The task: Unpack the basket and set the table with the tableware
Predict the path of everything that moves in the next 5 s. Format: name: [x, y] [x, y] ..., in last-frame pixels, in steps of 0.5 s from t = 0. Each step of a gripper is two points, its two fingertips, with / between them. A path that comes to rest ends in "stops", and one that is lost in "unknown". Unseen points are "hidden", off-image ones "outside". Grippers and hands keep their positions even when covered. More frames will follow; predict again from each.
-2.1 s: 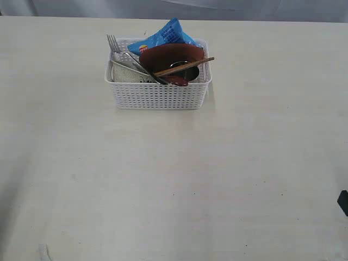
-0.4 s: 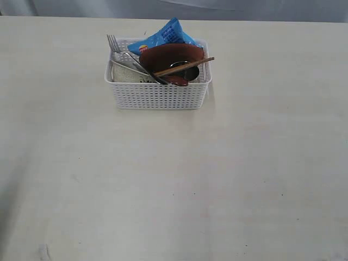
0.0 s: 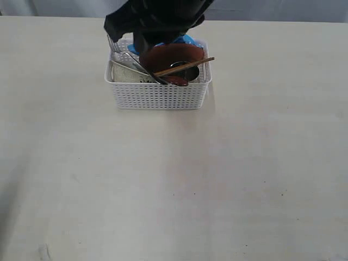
metal fork: [136, 61] [136, 61] [136, 61] [136, 61] [136, 62] [137, 61] [137, 59] [134, 45] [136, 31] [138, 80] [140, 129]
robot's right gripper: [100, 95]/[128, 78] [83, 116]/[105, 100] [105, 129]/[123, 111] [106, 131]/[123, 113] [113, 126]/[120, 119] [119, 119]/[120, 118] [120, 116]/[121, 115] [116, 99]/[117, 98] [113, 83]/[114, 83] [129, 161]/[130, 160] [133, 239]/[135, 238]

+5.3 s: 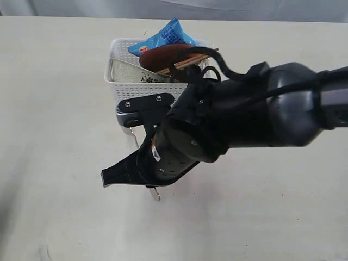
metal fork: [141, 155] [166, 147] [177, 144] [176, 147] [169, 150] [176, 147] [173, 144] [173, 143] [177, 145] [175, 145] [150, 142]
robot's right gripper: [124, 244]/[126, 243] [171, 210]/[172, 210] [181, 214]/[182, 213] [180, 223]/[180, 222] [167, 232]/[173, 219] [140, 230]/[151, 206] [130, 195]/[146, 177] [137, 202]/[150, 185] [140, 199]/[150, 186] [154, 196]/[155, 195] [159, 184]/[159, 182]

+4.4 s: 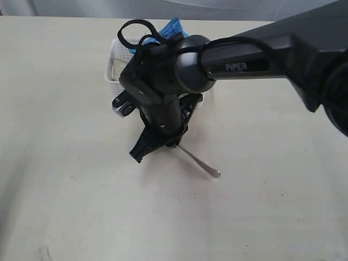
metal fork: [179, 146] [155, 142] [131, 139] [113, 138] [122, 145] [127, 145] [127, 143] [127, 143] [127, 143] [127, 145] [134, 155]
robot's right gripper: [151, 196]/[152, 194] [160, 199]/[161, 198] [93, 176]/[93, 175] [67, 209]/[66, 208] [81, 209]/[81, 206] [94, 220]/[91, 196] [62, 229]/[71, 214] [75, 232]/[95, 199] [81, 224]/[90, 192] [87, 210]/[88, 206] [95, 215]/[97, 212]

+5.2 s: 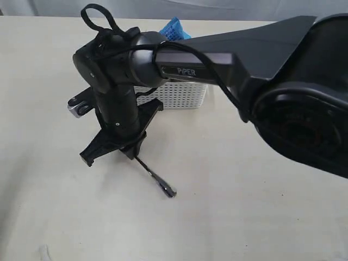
metal fork: [139, 160] [128, 163] [117, 166] [113, 168] stops
red-brown wooden spoon: hidden hidden hidden [164, 76] [164, 76] [164, 76] [164, 76] [164, 77] [163, 76] [164, 72] [172, 67]
wooden chopstick: hidden hidden hidden hidden [185, 61] [185, 61] [185, 61] [185, 61] [187, 59] [186, 55] [183, 51]
wooden chopstick: hidden hidden hidden hidden [185, 65] [185, 65] [185, 64] [185, 63] [186, 61] [188, 57] [184, 53]
robot's right gripper: [102, 218]/[104, 216] [88, 226]/[92, 224] [71, 226]/[74, 225] [66, 225]/[94, 219] [52, 150]/[87, 137] [79, 100]/[102, 77] [129, 122]/[145, 96] [144, 119]/[150, 105] [143, 126]/[150, 113] [149, 112]/[152, 107] [148, 101]/[151, 95]

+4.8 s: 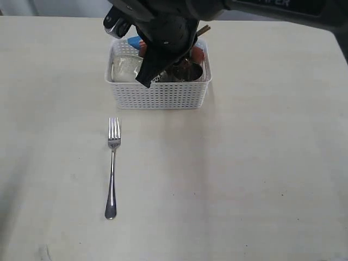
red-brown wooden spoon: [167, 65] [179, 70] [184, 65] [190, 67] [200, 68] [205, 61] [207, 59] [213, 57] [218, 88] [269, 95] [296, 101]
wooden chopstick: [179, 46] [189, 58] [175, 55] [172, 58] [177, 62] [178, 65] [183, 79] stops
wooden chopstick: [181, 47] [189, 60] [178, 60] [176, 64] [181, 67] [184, 69] [188, 81] [184, 80] stops
blue chip bag: [164, 38] [165, 43] [163, 42] [163, 44] [163, 46] stops
brown plate: [171, 57] [172, 61] [169, 60] [168, 61] [168, 62] stops
robot's right gripper: [148, 101]/[151, 95] [164, 109]/[166, 103] [171, 96]/[174, 90] [179, 87]/[182, 81] [191, 96]/[194, 90] [197, 78]/[200, 72] [198, 75]/[201, 69] [201, 66]/[203, 62] [192, 120]/[194, 116] [338, 141]/[342, 138] [294, 132]/[298, 133]

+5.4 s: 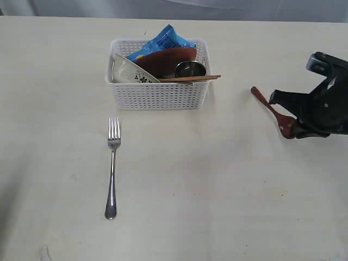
red-brown wooden spoon: [276, 114] [279, 125] stops
wooden chopstick: [185, 79] [185, 79] [185, 79] [185, 79] [185, 79] [185, 79] [185, 79] [185, 77] [188, 73] [191, 65] [192, 59]
wooden chopstick: [183, 80] [183, 80] [183, 80] [183, 80] [183, 80] [183, 80] [183, 80] [186, 78] [195, 72] [207, 70] [215, 67]
robot's right gripper: [284, 161]/[287, 162] [276, 170]/[300, 172] [212, 114]/[228, 98] [161, 133]/[160, 104] [168, 135]/[165, 109] [168, 127]/[166, 112] [170, 121]/[169, 115] [190, 111]/[190, 110] [221, 97]/[220, 96] [239, 81]/[239, 80] [261, 75]/[261, 75]

